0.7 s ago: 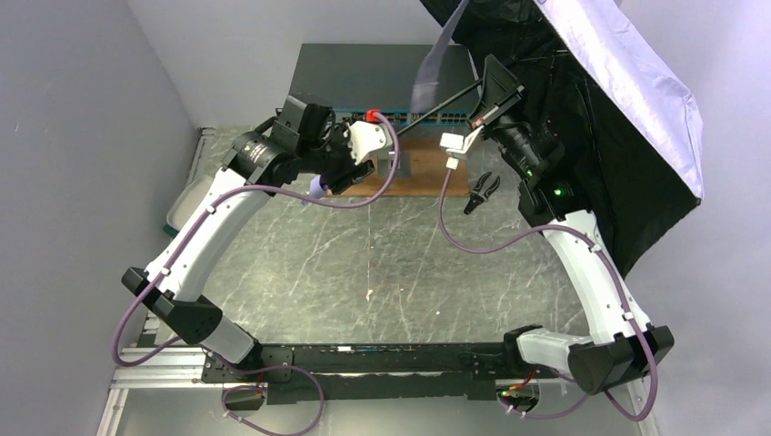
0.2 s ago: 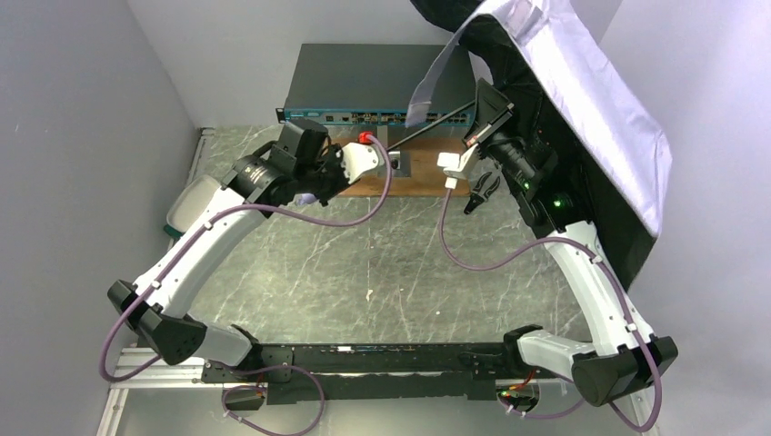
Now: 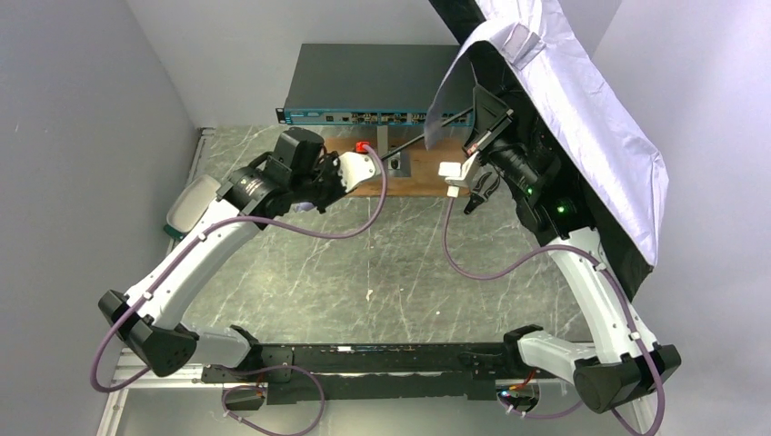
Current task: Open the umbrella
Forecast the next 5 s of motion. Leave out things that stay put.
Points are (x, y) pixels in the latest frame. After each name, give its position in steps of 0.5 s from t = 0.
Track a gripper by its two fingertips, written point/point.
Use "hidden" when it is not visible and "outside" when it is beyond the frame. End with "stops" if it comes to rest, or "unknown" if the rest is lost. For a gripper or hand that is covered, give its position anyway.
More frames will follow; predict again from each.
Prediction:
lavender umbrella with black lining: (564, 120) (574, 126) (591, 131) (613, 138) (635, 144) (631, 135) (636, 140) (637, 144) (612, 140) (615, 137) (625, 131)
robot's left gripper: (345, 190)/(345, 190) (356, 198)/(356, 199) (368, 199)/(369, 200) (377, 191)/(377, 192) (396, 174)/(396, 175) (390, 180)/(390, 181) (385, 192)/(385, 192) (417, 176)/(417, 177) (396, 184)/(397, 185) (399, 192)/(399, 193) (411, 193)/(411, 194)
robot's right gripper: (479, 88)/(478, 87) (487, 90)/(487, 88) (501, 97)/(501, 96) (505, 93)/(505, 91) (543, 71)/(543, 70) (522, 77)/(522, 75) (512, 89)/(512, 88) (567, 66)/(567, 65) (534, 76)/(534, 75) (529, 80)/(529, 79) (555, 75)/(556, 74)

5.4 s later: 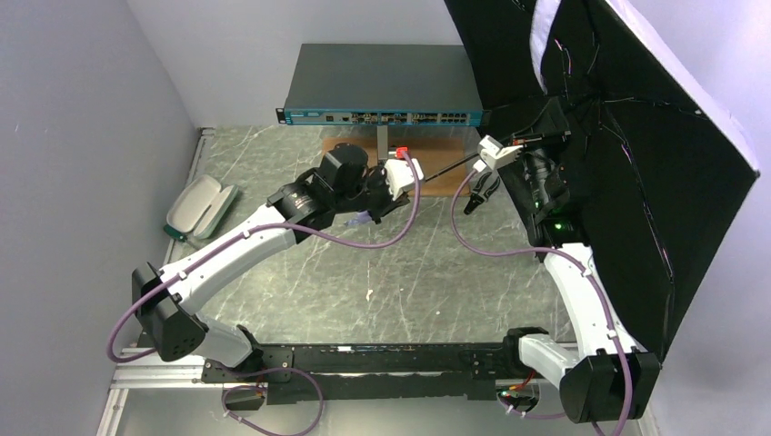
lavender umbrella with black lining: (614, 140) (595, 136) (591, 140) (592, 150) (591, 164) (599, 158) (616, 99) hidden (289, 14) (280, 57) (300, 157)
robot's left gripper: (408, 202)/(409, 203) (403, 195)/(404, 196) (403, 190)/(403, 191) (402, 206)/(402, 207) (408, 218)/(408, 219) (414, 217)/(414, 218) (418, 167)/(418, 168) (326, 121)/(327, 121) (319, 141)/(319, 141) (306, 155)/(328, 157) (267, 222)/(296, 244)
robot's right gripper: (553, 103)/(554, 100) (543, 88)/(544, 84) (545, 83)/(546, 80) (561, 120)/(567, 109) (557, 151)/(568, 132) (515, 178)/(525, 151) (491, 205)/(517, 176) (482, 218)/(506, 189) (474, 220)/(496, 189) (473, 227)/(495, 193) (469, 249)/(491, 216)

